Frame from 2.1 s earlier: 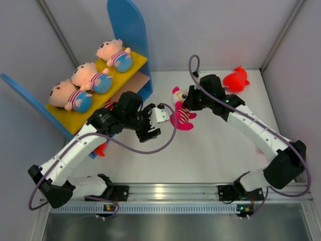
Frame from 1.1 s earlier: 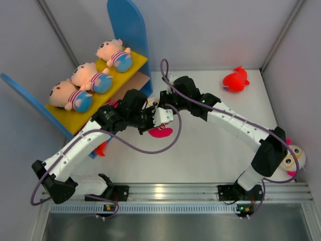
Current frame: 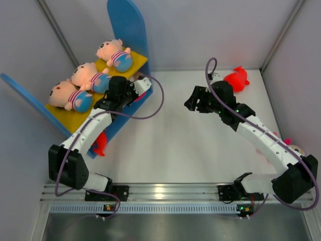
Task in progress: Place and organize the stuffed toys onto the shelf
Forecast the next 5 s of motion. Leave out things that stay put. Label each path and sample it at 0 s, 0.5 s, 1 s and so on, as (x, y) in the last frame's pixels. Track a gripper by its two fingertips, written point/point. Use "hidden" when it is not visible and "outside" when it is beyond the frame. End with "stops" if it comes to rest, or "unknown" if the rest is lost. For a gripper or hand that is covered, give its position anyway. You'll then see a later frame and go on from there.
pink striped plush doll: (133, 88) (126, 90) (122, 90) (121, 89) stops
pink striped plush doll: (285, 155) (285, 155) (285, 155) (285, 155) (285, 155) (285, 154) (285, 151) (255, 125) (185, 103) (148, 110) (146, 113)
robot's left gripper: (133, 92)/(133, 93) (125, 95)/(126, 95) (121, 97)/(122, 97) (120, 97)/(126, 101) (120, 93)/(130, 99) (126, 91)/(135, 98) (129, 96)/(137, 103) (134, 108)/(140, 120) (135, 116)/(140, 132) (138, 115)/(143, 134) (142, 117)/(145, 126)
robot's right gripper: (185, 104)/(196, 104) (186, 105)/(197, 105) (186, 105)/(197, 105) (187, 104)/(198, 105) (235, 107)/(249, 119) (284, 141)/(287, 160) (286, 153)/(287, 157) (269, 132)/(270, 132) (176, 101)/(176, 100) (147, 110)/(148, 110) (145, 111)/(146, 111)

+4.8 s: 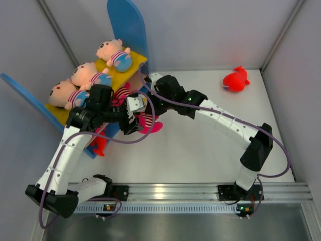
pink striped plush doll: (146, 113) (146, 112) (151, 98) (155, 86) (157, 81) (153, 78) (147, 80) (142, 79) (139, 77) (136, 76) hidden
robot's left gripper: (141, 115)/(144, 128) (144, 121)/(144, 121) (153, 101)/(153, 101) (158, 87)/(158, 87) (162, 81)/(162, 81) (157, 81)/(157, 81) (149, 82)/(149, 82) (146, 88)/(146, 88) (141, 83)/(148, 93) (139, 83)/(148, 94) (136, 85)/(145, 95)
robot's right gripper: (146, 112)/(147, 112) (145, 111)/(145, 110) (188, 101)/(197, 102) (193, 102)/(202, 104) (177, 102)/(186, 105) (169, 95)/(177, 98) (157, 89)/(162, 92) (152, 89)/(154, 90) (150, 84)/(150, 84) (150, 80)/(150, 80) (147, 79)/(148, 79)

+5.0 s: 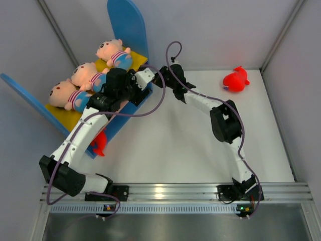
red shark plush: (236, 80) (236, 80) (236, 80) (236, 80) (233, 82) (212, 93) (176, 107) (162, 113) (156, 113) (160, 88) (168, 85)
robot's left gripper: (136, 84)/(145, 95) (135, 85)/(145, 96) (134, 88)/(144, 99) (134, 96)/(143, 107) (137, 97)/(146, 108) (137, 110)/(143, 121) (130, 115)/(133, 135) (139, 121)/(138, 134) (145, 118)/(145, 119) (155, 98)/(155, 98) (162, 97)/(162, 97)
robot's right gripper: (148, 79)/(148, 79) (145, 77)/(148, 79) (151, 78)/(157, 81) (222, 65)/(234, 73) (232, 79)/(238, 82) (223, 94)/(223, 95) (167, 120)/(167, 120) (149, 119)/(149, 119) (152, 108)/(157, 108) (190, 112)/(202, 99) (173, 104)/(179, 93)

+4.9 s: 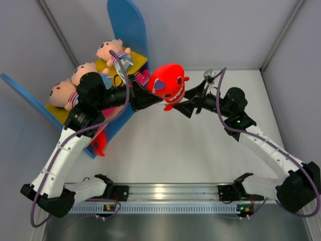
red shark plush: (168, 85) (168, 85) (169, 104) (145, 116) (130, 114) (122, 108) (119, 108) stops
robot's left gripper: (162, 97)/(162, 97) (161, 96)/(162, 97) (125, 116)/(139, 129) (96, 131)/(115, 139) (82, 136)/(103, 139) (82, 136)/(103, 139) (82, 136)/(103, 139) (83, 136)/(104, 139) (83, 137)/(104, 139) (84, 137)/(105, 140) (88, 138)/(108, 143)
robot's right gripper: (173, 104)/(180, 94) (171, 97)/(171, 97) (178, 117)/(178, 117) (155, 130)/(155, 129) (138, 128)/(138, 128) (127, 119)/(128, 119) (123, 120)/(129, 120) (125, 123)/(129, 123) (124, 120)/(125, 121) (124, 120)/(136, 119) (174, 112)/(189, 112)

